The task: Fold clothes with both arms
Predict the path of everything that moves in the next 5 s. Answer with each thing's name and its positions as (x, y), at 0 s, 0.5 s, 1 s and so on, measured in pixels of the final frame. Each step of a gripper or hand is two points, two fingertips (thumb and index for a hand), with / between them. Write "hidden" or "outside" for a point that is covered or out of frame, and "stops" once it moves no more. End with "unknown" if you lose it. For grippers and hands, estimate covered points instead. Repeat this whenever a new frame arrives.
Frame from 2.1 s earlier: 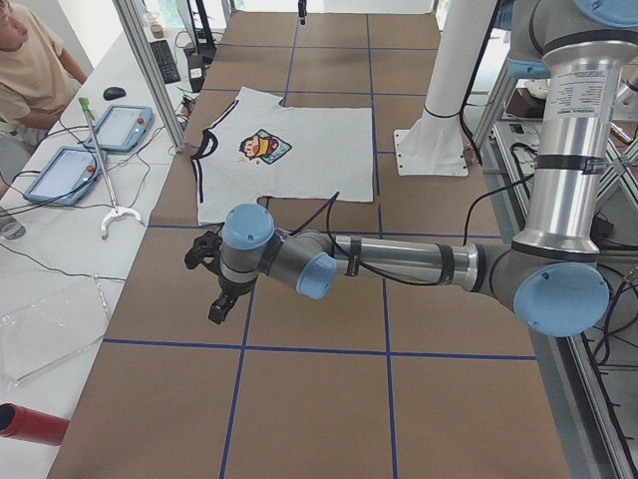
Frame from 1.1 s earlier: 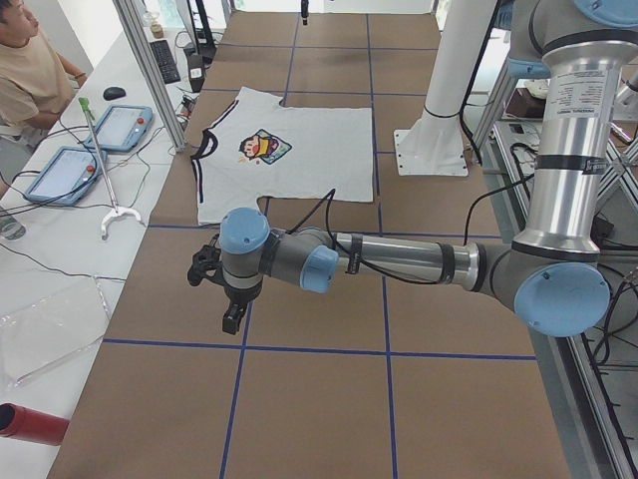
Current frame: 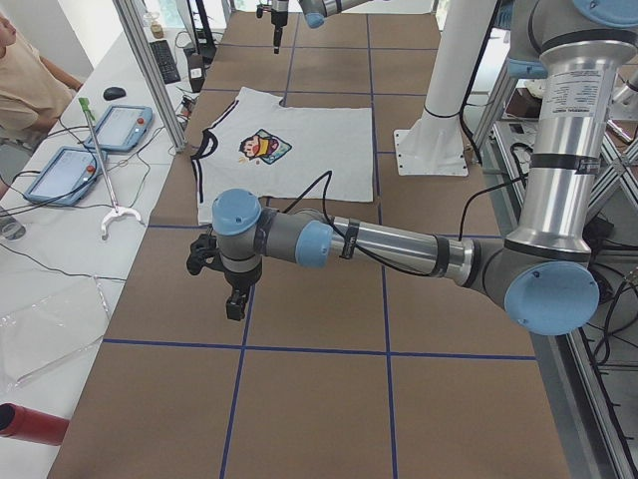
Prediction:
human hand on the left: outside outside outside outside outside outside outside outside (66, 105)/(72, 109) (65, 98)/(71, 103) (62, 90)/(65, 94)
human hand on the right: outside outside outside outside outside (74, 91)/(81, 90) (67, 93)/(74, 95) (56, 87)/(64, 90) (44, 74)/(53, 79) stops
robot's left gripper: (241, 316)/(253, 283) (237, 306)/(251, 274) (233, 303)/(249, 271) (233, 303)/(249, 271) (233, 303)/(249, 271) (233, 301)/(249, 269) (236, 297)/(252, 266) (240, 295)/(256, 263) (235, 268)/(246, 237) (231, 219)/(239, 193) (210, 218)/(215, 193)
robot's right gripper: (277, 55)/(279, 47) (252, 81)/(257, 74) (238, 90)/(245, 83) (239, 94)/(246, 86) (242, 91)/(243, 90) (238, 89)/(238, 89) (232, 106)/(232, 106) (227, 111)/(228, 111) (226, 111)/(234, 106) (246, 87)/(256, 83) (258, 61)/(268, 59)

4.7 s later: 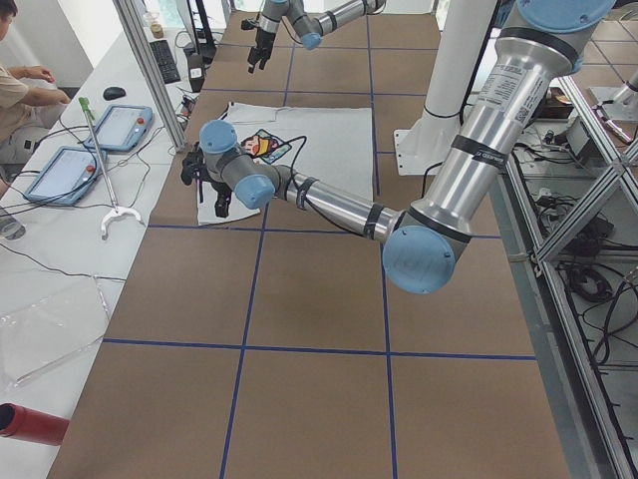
human hand on the left: (65, 95)/(71, 101) (61, 87)/(62, 89) (57, 79)/(52, 77) (58, 69)/(56, 66) (64, 60)/(70, 59) (77, 63)/(84, 64) (86, 64)/(93, 69) (62, 68)/(68, 68) (36, 72)/(42, 68) (26, 72)/(32, 69) (16, 73)/(23, 70)
human hand on the right: (45, 76)/(54, 81) (45, 76)/(54, 80) (46, 76)/(55, 78) (46, 75)/(55, 76) (47, 73)/(55, 73) (47, 74)/(55, 75) (48, 74)/(56, 75) (41, 70)/(49, 70) (33, 66)/(42, 65) (25, 67)/(34, 67) (17, 68)/(25, 70)
robot's left gripper: (225, 215)/(232, 189) (202, 220)/(206, 196) (198, 224)/(202, 203) (201, 223)/(204, 208) (200, 224)/(202, 215) (201, 224)/(202, 217) (202, 219)/(202, 218) (197, 196)/(197, 196) (211, 168)/(211, 168) stops
robot's right gripper: (251, 74)/(261, 71) (262, 57)/(271, 56) (264, 54)/(273, 53) (264, 53)/(273, 52) (263, 51)/(272, 50) (262, 50)/(271, 49) (261, 49)/(270, 49) (260, 48)/(269, 48) stops

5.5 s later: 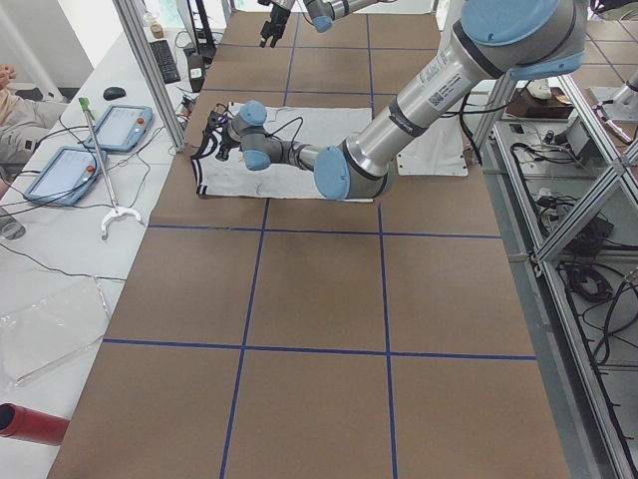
robot's left gripper: (218, 158)/(222, 146) (251, 162)/(256, 147) (287, 172)/(290, 153) (303, 177)/(305, 156) (305, 179)/(307, 157) (305, 179)/(307, 157) (305, 179)/(307, 157) (305, 179)/(307, 157) (305, 180)/(307, 158) (324, 177)/(323, 156) (358, 187)/(353, 167)
robot's right gripper: (262, 49)/(271, 49) (292, 73)/(300, 70) (330, 92)/(338, 86) (359, 109)/(368, 101) (363, 111)/(372, 104) (364, 113)/(372, 106) (366, 114)/(374, 107) (367, 112)/(372, 107) (370, 110)/(370, 110) (372, 106)/(372, 106) (372, 104)/(372, 104)

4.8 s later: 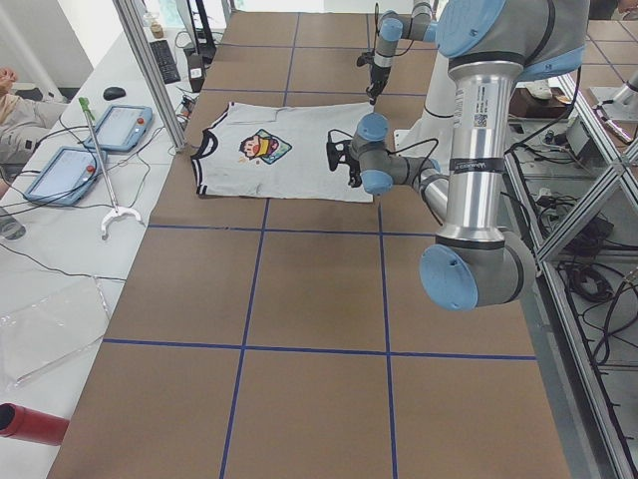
human hand on the left: (7, 77)/(15, 74) (8, 78)/(17, 75) (21, 84)/(30, 84) (41, 94)/(49, 96) (59, 102)/(66, 106) (63, 98)/(69, 100) outside outside outside outside outside
human hand on the right: (10, 73)/(17, 78) (11, 74)/(18, 79) (24, 79)/(31, 84) (44, 86)/(50, 92) (62, 92)/(68, 98) (72, 88)/(74, 95) (79, 82)/(84, 84) (83, 78)/(90, 77) stops
robot's left gripper: (348, 183)/(345, 163) (369, 194)/(364, 176) (371, 201)/(365, 185) (371, 203)/(366, 190) (372, 203)/(368, 193) (374, 205)/(371, 196) (373, 195)/(373, 195) (381, 168)/(381, 167) (391, 145)/(391, 145) (352, 135)/(352, 134) (289, 149)/(289, 149)
robot's right gripper: (372, 105)/(372, 105) (371, 103)/(371, 103) (369, 102)/(369, 102) (368, 101)/(368, 101) (367, 101)/(367, 101) (367, 101)/(367, 101) (366, 100)/(366, 100) (374, 92)/(374, 92) (379, 78)/(379, 78) (351, 84)/(351, 83) (302, 81)/(302, 81)

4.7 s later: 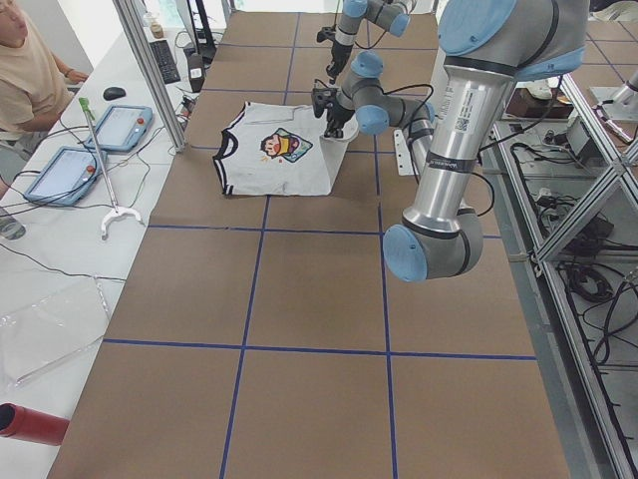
grey printed T-shirt: (288, 147) (282, 147) (275, 147) (268, 147) (268, 147) (268, 148) (268, 148) (268, 148) (268, 148) (270, 146) (274, 144)
robot's left gripper: (325, 137)/(325, 136) (272, 156)/(272, 156) (245, 173)/(245, 173) (231, 185)/(231, 184) (229, 189)/(230, 182) (218, 188)/(221, 176) stops
robot's right gripper: (331, 84)/(331, 84) (283, 82)/(283, 82) (251, 87)/(251, 86) (244, 91)/(244, 91) (244, 92)/(244, 92) (238, 88)/(242, 86) (259, 88)/(265, 84) (288, 100)/(297, 95) (298, 109)/(308, 105) (301, 109)/(308, 105) (304, 106)/(304, 105)

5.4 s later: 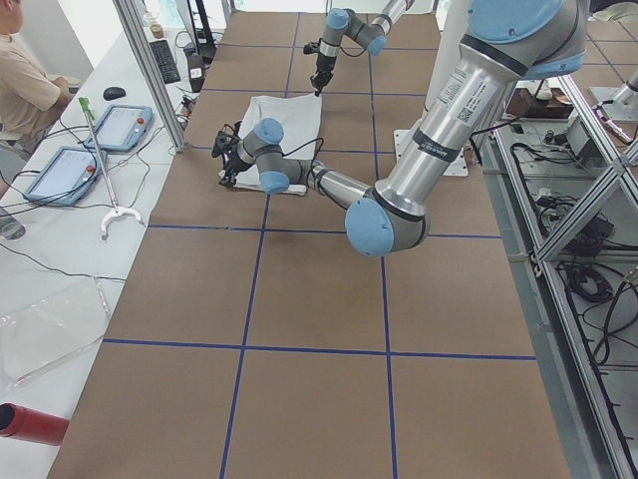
grey printed T-shirt: (276, 143) (301, 139) (326, 136) (345, 134) (346, 135) (346, 135) (346, 135) (345, 134) (344, 134) (336, 138) (321, 147)
human hand on the left: (62, 80)/(69, 84) (63, 79)/(71, 83) (63, 78)/(74, 82) (63, 77)/(74, 82) (62, 76)/(72, 80) (77, 68)/(87, 72) (91, 60)/(101, 65) (95, 60)/(104, 64) (92, 66)/(100, 66) (91, 69)/(98, 68) outside
robot's left gripper: (222, 184)/(226, 171) (249, 180)/(255, 158) (288, 164)/(291, 139) (315, 155)/(315, 130) (326, 167)/(322, 144) (335, 182)/(329, 161) (332, 188)/(327, 170) (329, 186)/(325, 173) (324, 177)/(324, 176) (309, 177)/(309, 176) (261, 174)/(261, 173)
robot's right gripper: (317, 97)/(318, 97) (357, 94)/(357, 94) (395, 95)/(395, 95) (401, 97)/(403, 95) (359, 85)/(371, 80) (327, 79)/(339, 74) stops

